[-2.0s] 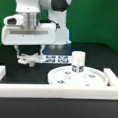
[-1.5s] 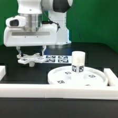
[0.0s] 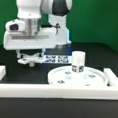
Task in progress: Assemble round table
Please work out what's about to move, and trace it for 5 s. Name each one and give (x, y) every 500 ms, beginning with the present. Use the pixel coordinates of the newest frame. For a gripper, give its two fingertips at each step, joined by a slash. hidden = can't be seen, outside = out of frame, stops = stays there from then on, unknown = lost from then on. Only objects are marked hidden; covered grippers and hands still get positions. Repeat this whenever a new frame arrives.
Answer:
white cross-shaped table base: (32, 59) (31, 59) (37, 56) (52, 50) (56, 48) (65, 40) (71, 38) (77, 39) (79, 43) (79, 43) (78, 45)
gripper: (22, 59)/(38, 58) (25, 59)/(35, 58) (27, 57)/(38, 57) (47, 49)/(59, 49) (49, 48)/(61, 48) (60, 38)/(72, 37) (62, 38)/(75, 37) (69, 39)/(82, 37) (73, 43)/(85, 41) (73, 44)/(85, 42) (71, 45)/(83, 43)

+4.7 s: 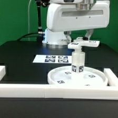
white cross-shaped table base: (78, 44) (78, 46) (78, 48) (78, 48) (78, 48) (78, 49) (79, 49) stops
gripper: (72, 44)/(84, 42) (72, 46)/(84, 44) (72, 49)/(83, 47) (72, 49)/(83, 47) (72, 49)/(84, 47) (72, 48)/(86, 49) (73, 48)/(85, 50) (76, 48)/(83, 51) (77, 48)/(81, 52) (76, 45)/(83, 50) (77, 38)/(85, 42)

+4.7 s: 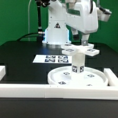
gripper: (77, 40)/(84, 44) (77, 38)/(86, 42) (75, 40)/(94, 41) (73, 41)/(94, 40) (74, 42)/(92, 38) (77, 42)/(89, 38) (79, 42)/(84, 38) (83, 44)/(79, 39) (82, 46)/(78, 41) (80, 49)/(77, 43) (79, 51)/(77, 45)

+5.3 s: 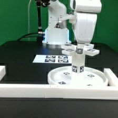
white cross-shaped table base: (79, 50) (78, 50) (78, 50) (77, 50) (77, 50) (77, 50) stops
white round tabletop with leg: (78, 75) (77, 75) (77, 75) (77, 75) (76, 75) stops
gripper: (79, 52)/(77, 46) (78, 51)/(76, 47) (77, 51)/(77, 47) (73, 51)/(81, 48) (71, 50)/(83, 49) (70, 49)/(84, 49) (70, 49)/(82, 50) (72, 49)/(82, 51) (73, 49)/(77, 51) (77, 49)/(75, 51) (78, 43)/(76, 45)

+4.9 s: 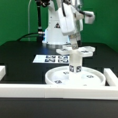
gripper: (78, 46)/(76, 48) (79, 39)/(78, 41) (79, 40)/(89, 41) (76, 41)/(91, 40) (73, 41)/(93, 39) (72, 42)/(92, 39) (74, 44)/(88, 41) (75, 46)/(83, 43) (76, 48)/(79, 44) (75, 51)/(78, 47) (74, 52)/(78, 49)

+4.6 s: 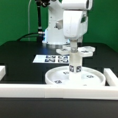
white cross-shaped table base: (76, 51) (76, 51) (75, 51) (75, 51) (75, 51) (75, 51) (76, 51) (77, 51) (78, 51) stops
white round tabletop with leg: (75, 75) (75, 75) (75, 75) (74, 74) (74, 74) (75, 75) (75, 75) (76, 75) (77, 75) stops
gripper: (75, 51)/(78, 47) (74, 53)/(77, 49) (74, 52)/(77, 50) (71, 52)/(78, 50) (69, 51)/(81, 50) (68, 51)/(82, 51) (69, 51)/(82, 51) (72, 50)/(81, 52) (77, 50)/(81, 52) (78, 50)/(79, 52) (82, 50)/(76, 52)

